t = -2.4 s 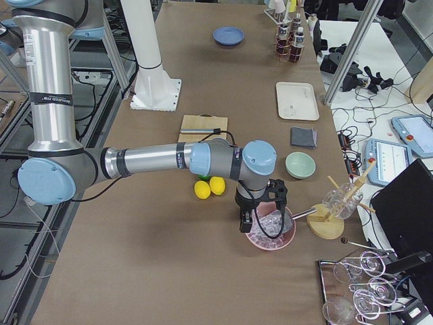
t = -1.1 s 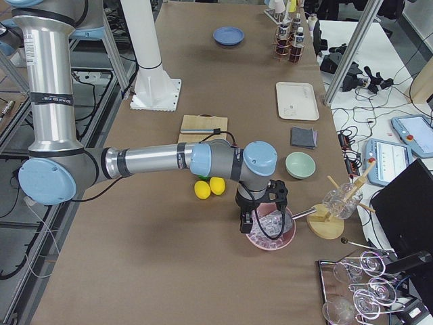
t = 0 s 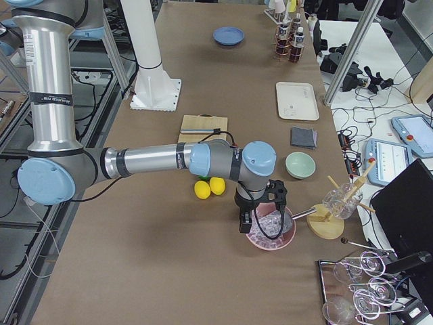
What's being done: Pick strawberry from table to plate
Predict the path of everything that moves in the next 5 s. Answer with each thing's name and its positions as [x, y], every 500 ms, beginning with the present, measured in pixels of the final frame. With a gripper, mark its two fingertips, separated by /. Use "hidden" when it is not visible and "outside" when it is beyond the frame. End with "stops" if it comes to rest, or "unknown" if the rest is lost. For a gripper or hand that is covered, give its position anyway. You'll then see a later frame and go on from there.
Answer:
blue plate: [229, 36] [229, 36] [229, 36] [229, 36] [229, 36] [229, 36] [229, 36] [231, 39] [236, 42] [246, 45] [241, 59]
robot's left gripper: outside outside outside/[247, 0] outside/[249, 4] [246, 14]/[245, 19] [239, 25]/[237, 29] [237, 29]/[235, 33] [235, 33]/[234, 34] [235, 34]/[235, 34] [243, 40]/[243, 40] [239, 54]/[239, 54]
robot's right gripper: [242, 205]/[242, 229] [244, 203]/[245, 227] [247, 197]/[249, 221] [257, 183]/[257, 205] [260, 167]/[259, 187] [259, 158]/[256, 177] [258, 155]/[256, 174] [259, 152]/[256, 170] [259, 149]/[256, 167] [259, 141]/[256, 158] [253, 131]/[251, 145]

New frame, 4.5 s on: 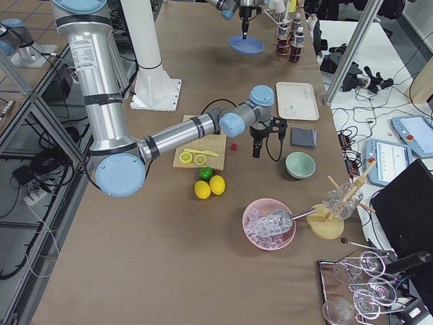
blue plate: [246, 45] [241, 60] [236, 71] [232, 80] [230, 86] [227, 91] stops
red strawberry: [234, 147] [234, 147] [234, 147] [234, 147] [234, 146] [234, 145] [235, 133] [236, 115] [238, 97] [233, 93] [228, 93]
robot's left gripper: [243, 41]/[243, 41] [238, 55]/[238, 55] [230, 67]/[230, 67] [226, 72]/[226, 73] [222, 76]/[222, 76] [221, 74]/[223, 75] [221, 70]/[225, 72] [231, 62]/[232, 66] [249, 38]/[246, 44] [256, 26]/[253, 32] [255, 17]/[252, 23]
robot's right gripper: [259, 140]/[256, 157] [252, 130]/[250, 145] [243, 129]/[242, 142] [236, 133]/[234, 146] [235, 138]/[234, 151] [235, 142]/[234, 149] [241, 136]/[240, 141] [248, 112]/[248, 116] [240, 93]/[240, 97] [230, 89]/[229, 93] [228, 91]/[227, 94]

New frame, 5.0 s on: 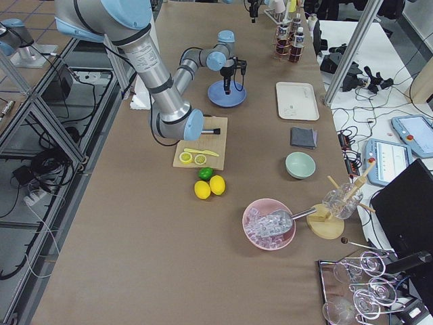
robot's left gripper: [255, 18]/[252, 24] [254, 10]/[251, 15] [253, 8]/[251, 13] [252, 5]/[249, 10] outside/[247, 3] outside outside stops
robot's right gripper: [228, 91]/[227, 94] [228, 93]/[228, 97] [227, 91]/[227, 97] [232, 82]/[230, 93] [246, 113]/[248, 126] [253, 161]/[258, 179] [246, 200]/[251, 223] [242, 208]/[245, 232] stops

